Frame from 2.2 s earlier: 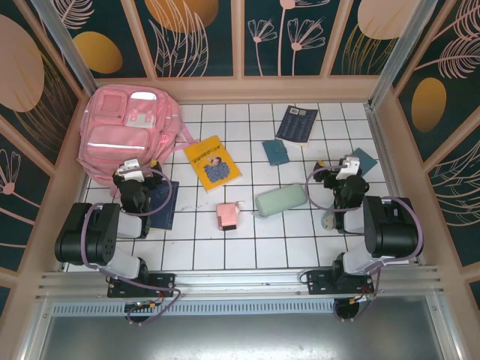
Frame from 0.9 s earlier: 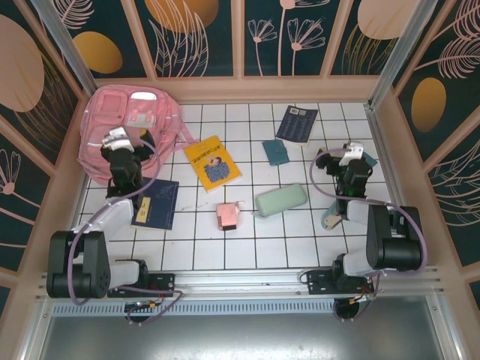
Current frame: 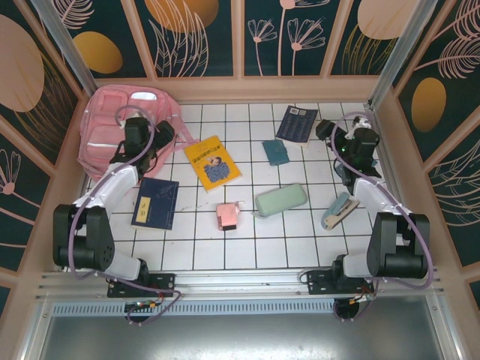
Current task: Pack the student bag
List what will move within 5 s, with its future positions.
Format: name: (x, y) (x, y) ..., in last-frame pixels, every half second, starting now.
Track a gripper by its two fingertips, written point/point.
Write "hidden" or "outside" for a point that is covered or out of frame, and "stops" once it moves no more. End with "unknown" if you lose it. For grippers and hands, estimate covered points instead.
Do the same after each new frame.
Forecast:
pink backpack: (129, 134) (129, 134) (129, 134) (129, 134) (134, 135) (155, 136) (186, 135) (191, 135) (187, 133) stops
yellow picture book: (212, 163) (212, 163) (212, 163) (212, 163) (214, 164) (224, 169) (242, 178) stops
navy notebook with yellow label: (155, 203) (155, 203) (155, 203) (155, 203) (155, 203) (160, 206) (170, 210) stops
robot's left gripper: (150, 140)/(166, 128) (168, 153)/(183, 145) (163, 129)/(177, 124) (166, 118)/(180, 115) (177, 121)/(177, 121) (205, 130)/(205, 130) (236, 136)/(239, 136) (209, 130)/(221, 129) (200, 175)/(208, 172) (182, 172)/(190, 170) (183, 172)/(194, 169)
robot's right gripper: (323, 123)/(341, 135) (286, 130)/(307, 137) (267, 140)/(289, 144) (267, 145)/(290, 149) (268, 146)/(290, 150) (267, 147)/(289, 152) (267, 146)/(289, 152) (257, 139)/(275, 144) (242, 131)/(256, 136) (237, 139)/(237, 139) (239, 140)/(240, 141)

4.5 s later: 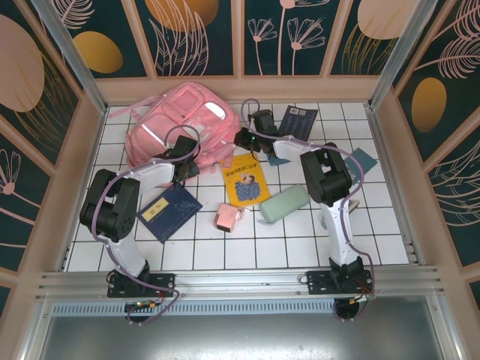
robot's left gripper: (181, 172)/(189, 169) (185, 172)/(195, 169) (200, 168)/(206, 167) (179, 166)/(185, 165) (187, 167)/(194, 165) (198, 167)/(206, 165) (206, 169)/(212, 167) (210, 171)/(215, 169) (212, 169)/(218, 166) (212, 165)/(216, 163) (194, 168)/(199, 166)
robot's right gripper: (236, 140)/(237, 140) (240, 140)/(241, 141) (241, 142)/(241, 142) (224, 144)/(225, 144) (231, 144)/(232, 144) (236, 142)/(236, 142) (236, 142)/(236, 142) (236, 142)/(236, 143) (235, 143)/(236, 143) (237, 142)/(237, 142) (229, 147)/(229, 147)

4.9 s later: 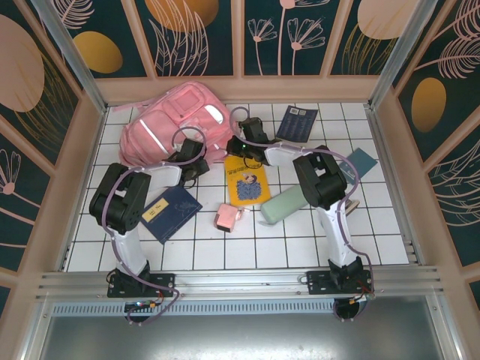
pink backpack: (175, 128) (175, 128) (175, 128) (189, 129) (206, 131) (218, 132) (215, 131) (212, 131) (215, 133) (215, 136) (198, 130)
yellow picture book: (247, 178) (247, 178) (247, 178) (247, 178) (248, 178) (248, 178) (249, 178) (250, 178) (256, 181) (261, 182) (261, 182)
robot's left gripper: (195, 167)/(199, 165) (195, 168)/(200, 166) (196, 169)/(199, 168) (195, 169)/(195, 169) (187, 166)/(187, 166) (171, 167)/(171, 167) (187, 172)/(191, 171) (168, 161)/(174, 159) (197, 162)/(205, 159) (209, 169)/(216, 166) (180, 159)/(189, 156)
robot's right gripper: (230, 147)/(230, 147) (229, 147)/(229, 147) (229, 147)/(230, 147) (230, 147)/(230, 147) (233, 143)/(233, 143) (273, 117)/(273, 118) (272, 124)/(273, 124) (261, 136)/(262, 136) (262, 137)/(263, 137) (264, 136)/(264, 137) (244, 142)/(244, 142)

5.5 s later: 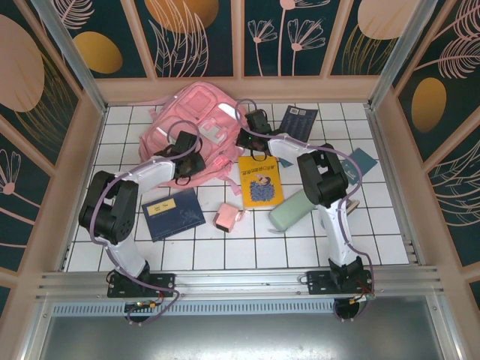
pink backpack: (195, 134) (176, 130) (176, 130) (176, 130) (176, 130) (176, 130) (176, 130) (176, 130) (176, 130) (176, 129) (180, 128)
robot's left gripper: (191, 168)/(200, 164) (205, 156)/(217, 152) (195, 170)/(204, 167) (194, 178)/(202, 175) (193, 179)/(201, 177) (193, 179)/(201, 176) (196, 178)/(202, 176) (198, 177)/(200, 176) (198, 177)/(200, 176) (192, 172)/(192, 172) (193, 166)/(193, 166)
robot's right gripper: (241, 140)/(241, 141) (227, 148)/(227, 148) (227, 148)/(227, 148) (227, 148)/(227, 148) (227, 148)/(227, 148) (227, 148)/(227, 148) (227, 148)/(227, 148) (227, 148)/(227, 148) (227, 148)/(227, 148) (227, 145)/(227, 145) (237, 136)/(237, 136)

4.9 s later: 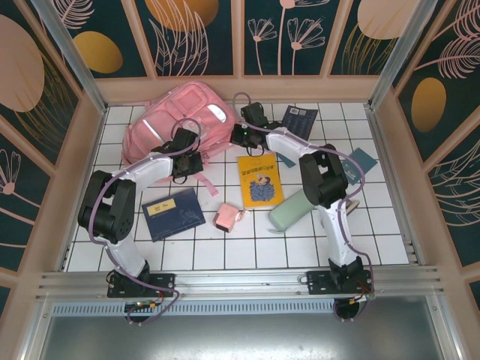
pink backpack: (179, 128) (185, 129) (198, 131) (220, 133) (239, 135) (239, 135) (239, 135) (239, 135) (239, 134) (240, 133) (235, 133)
robot's left gripper: (192, 168)/(192, 168) (199, 164)/(199, 164) (221, 160)/(222, 159) (200, 169)/(200, 169) (188, 182)/(191, 182) (212, 158)/(220, 155) (218, 163)/(227, 160) (218, 164)/(226, 160) (216, 164)/(219, 162) (207, 162)/(208, 162) (198, 160)/(204, 158)
robot's right gripper: (235, 138)/(236, 138) (241, 127)/(241, 127) (249, 120)/(250, 120) (249, 128)/(250, 128) (277, 109)/(287, 113) (280, 126)/(287, 129) (273, 138)/(279, 139) (272, 146)/(277, 147) (278, 149)/(278, 149) (304, 148)/(304, 148) (289, 145)/(293, 146)

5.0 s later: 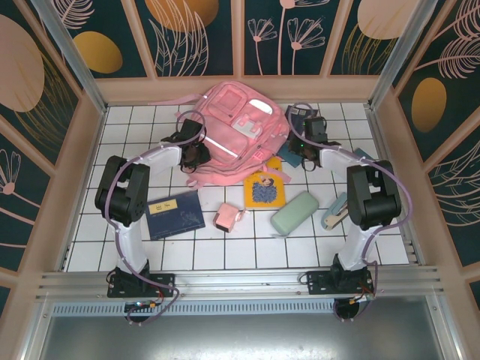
pink backpack: (235, 133) (235, 134) (235, 134) (235, 134) (235, 134) (235, 134) (235, 133) (228, 133) (217, 133) (215, 133) (213, 131)
robot's left gripper: (199, 160)/(204, 158) (201, 163)/(208, 160) (201, 163)/(208, 161) (201, 164)/(208, 161) (201, 164)/(207, 161) (199, 164)/(202, 163) (199, 164)/(202, 163) (193, 159)/(197, 158) (168, 153)/(176, 151) (187, 170)/(194, 167) (183, 162)/(189, 159)
robot's right gripper: (293, 143)/(296, 145) (263, 165)/(269, 164) (262, 167)/(270, 165) (264, 168)/(269, 166) (264, 168)/(270, 166) (274, 164)/(275, 164) (277, 162)/(277, 163) (274, 159)/(279, 160) (267, 151)/(275, 152) (250, 153)/(257, 152) (253, 158)/(262, 158)

